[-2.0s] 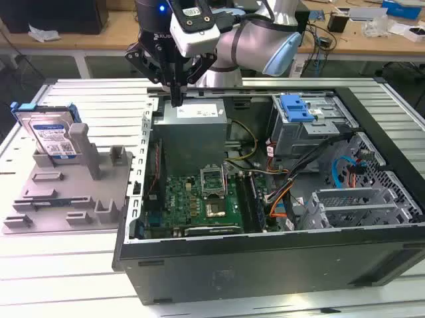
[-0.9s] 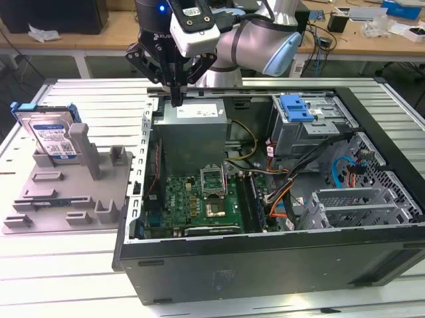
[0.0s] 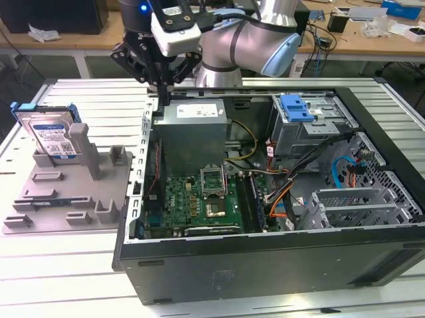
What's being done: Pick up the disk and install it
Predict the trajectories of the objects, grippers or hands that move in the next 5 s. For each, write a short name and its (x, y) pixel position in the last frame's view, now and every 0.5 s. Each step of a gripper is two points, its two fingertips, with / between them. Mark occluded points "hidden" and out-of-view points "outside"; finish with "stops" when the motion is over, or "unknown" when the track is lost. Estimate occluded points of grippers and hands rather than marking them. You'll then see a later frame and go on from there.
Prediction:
gripper: (169, 103)/(169, 103) (157, 100)/(157, 100) (148, 97)/(148, 97) (136, 94)/(136, 94) (124, 92)/(124, 92) (112, 91)/(112, 91) (98, 88)/(98, 88) (87, 86)/(87, 86) (75, 84)/(75, 84) (63, 82)/(62, 82) (52, 81)/(52, 81)

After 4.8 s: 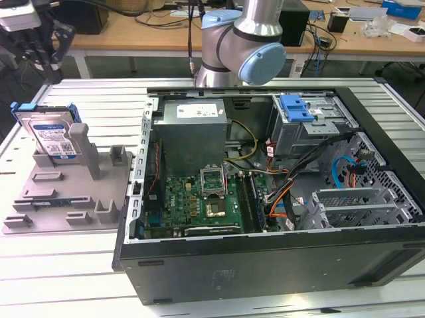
gripper: (56, 81)/(56, 81) (51, 81)/(50, 81) (48, 81)/(48, 81) (45, 81)/(45, 81) (43, 81)/(43, 81) (40, 81)/(40, 81) (38, 81)/(37, 81) (35, 81)/(35, 81) (35, 81)/(34, 81) (32, 82)/(31, 82) (31, 82)/(30, 82)

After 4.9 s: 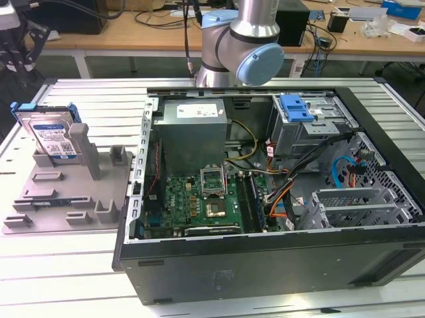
gripper: (31, 82)/(31, 82) (30, 83)/(30, 83) (30, 83)/(29, 83) (29, 84)/(29, 84) (29, 84)/(28, 84) (33, 83)/(23, 86) (36, 81)/(18, 88) stops

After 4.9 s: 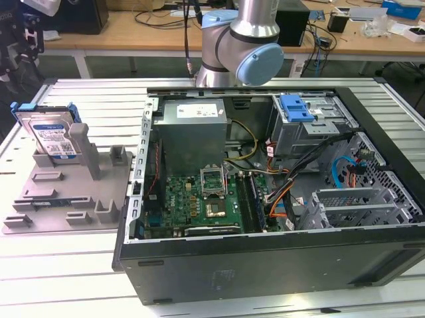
gripper: (35, 80)/(17, 91) (34, 81)/(19, 92) (33, 81)/(20, 92) (32, 81)/(21, 93) (32, 81)/(21, 93) (32, 81)/(21, 93) (29, 81)/(19, 93) (27, 83)/(17, 94) (28, 85)/(19, 97) (30, 86)/(20, 98) (30, 88)/(20, 100)

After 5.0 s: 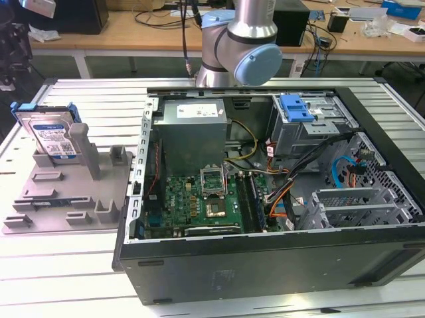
gripper: (30, 88)/(20, 100) (29, 90)/(20, 102) (30, 92)/(20, 104) (31, 94)/(22, 106) (32, 97)/(23, 109) (34, 99)/(25, 112) (34, 99)/(25, 112) (33, 101)/(25, 113) stops

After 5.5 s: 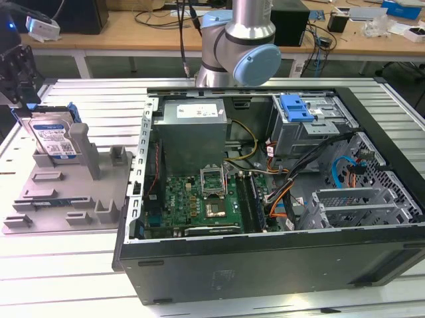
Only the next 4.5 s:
gripper: (35, 104)/(27, 116) (36, 105)/(27, 117) (37, 107)/(28, 119) (38, 109)/(30, 121) (39, 111)/(31, 123) (39, 112)/(32, 125) stops

